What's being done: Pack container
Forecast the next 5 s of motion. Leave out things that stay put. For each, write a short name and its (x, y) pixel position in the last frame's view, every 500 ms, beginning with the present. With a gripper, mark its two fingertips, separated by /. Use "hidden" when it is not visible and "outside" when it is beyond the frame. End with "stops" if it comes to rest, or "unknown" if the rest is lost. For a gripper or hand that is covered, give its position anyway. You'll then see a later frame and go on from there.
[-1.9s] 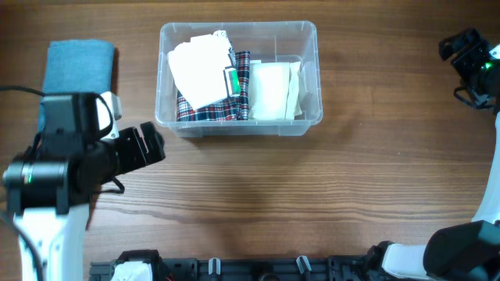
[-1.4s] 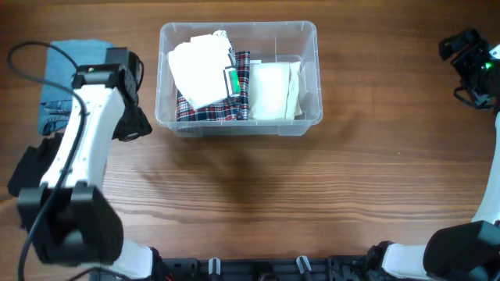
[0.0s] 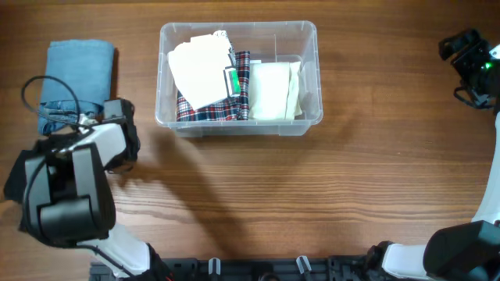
black folded garment: (50, 187) (45, 193) (41, 200) (92, 159) (132, 105) (198, 67) (259, 46) (309, 52) (318, 58) (296, 63) (283, 67)
robot's left gripper: (57, 175)/(91, 168) (60, 182)/(71, 179) (75, 177)/(75, 177) (108, 137)/(109, 137) (109, 97)/(110, 96) (128, 62)/(128, 62) (281, 35)/(282, 35) (315, 45)/(315, 45) (311, 53)/(311, 53) (259, 47)/(259, 47) (257, 66)/(259, 66)

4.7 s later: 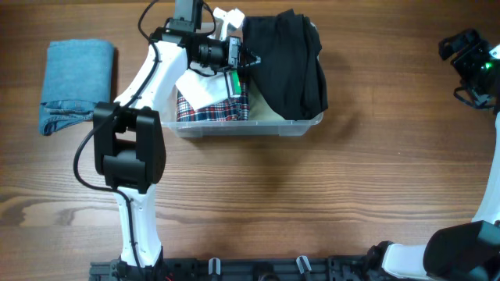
black folded garment: (286, 66) (282, 68) (278, 70) (273, 72) (273, 73) stops
robot's left gripper: (260, 62)/(260, 61) (256, 65)/(257, 64) (239, 60)/(260, 58) (256, 33)/(278, 39) (273, 29)/(279, 31) (261, 38)/(267, 40) (263, 55)/(269, 58) (262, 29)/(286, 38) (136, 45)/(180, 40) (64, 73)/(106, 63) (73, 81)/(109, 77)

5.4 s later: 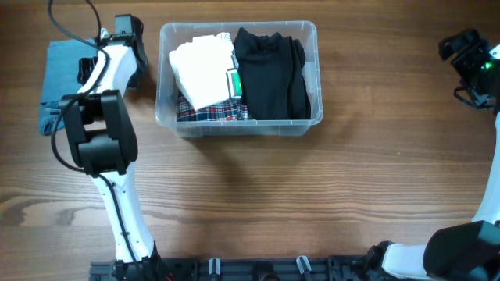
folded blue jeans: (77, 85) (54, 91) (62, 93) (99, 61) (166, 38) (248, 38) (294, 45) (299, 50) (293, 55) (287, 60) (268, 68)
robot's left gripper: (78, 80)/(112, 82) (72, 92)/(78, 93) (79, 93)/(80, 93) (111, 56)/(113, 55) (144, 36)/(146, 35) (250, 27)/(251, 27) (278, 25)/(279, 24) (290, 44)/(292, 44) (291, 52)/(292, 51) (260, 64)/(261, 63) (238, 77)/(253, 58)

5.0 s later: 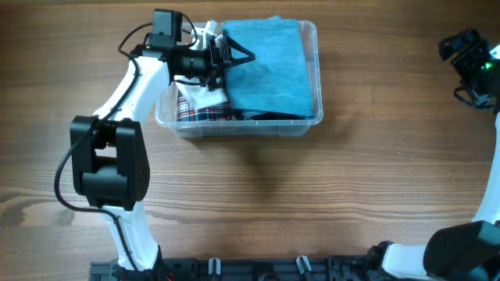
folded blue jeans: (268, 68) (280, 60) (275, 64) (271, 68) stops
robot's left gripper: (238, 77)/(253, 58) (253, 58)/(270, 45) (237, 64)/(261, 51) (229, 43)/(268, 40) (236, 49)/(273, 53) (240, 53)/(276, 58) (248, 53)/(286, 60) (250, 47)/(288, 54) (246, 33)/(284, 38) (251, 45)/(286, 52) (248, 48)/(290, 58)

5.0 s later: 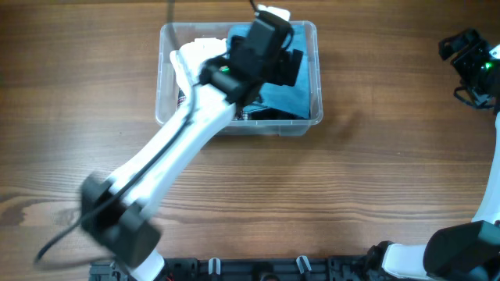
robot's left gripper: (248, 48)/(290, 58) (178, 96)/(228, 106) (94, 88)/(148, 78) (116, 130)/(157, 128) (116, 128)/(158, 127) (120, 138)/(159, 133) (120, 146)/(159, 142) (129, 152)/(166, 148) stops
robot's right gripper: (443, 42)/(467, 75) (443, 42)/(467, 75) (443, 42)/(467, 75) (443, 42)/(467, 75) (443, 42)/(467, 75) (443, 42)/(467, 75) (443, 42)/(467, 75) (443, 42)/(467, 75) (443, 42)/(467, 75) (453, 36)/(479, 69) (454, 42)/outside

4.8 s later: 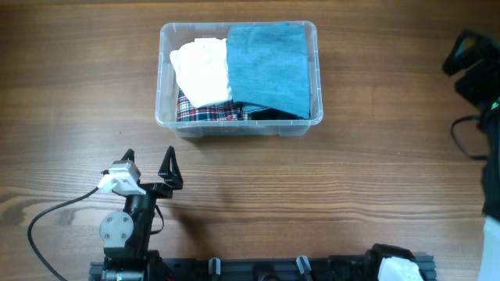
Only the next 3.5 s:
robot's right gripper: (464, 33)/outside (404, 73)/(453, 81) (365, 131)/(407, 128) (354, 143)/(393, 142) stops

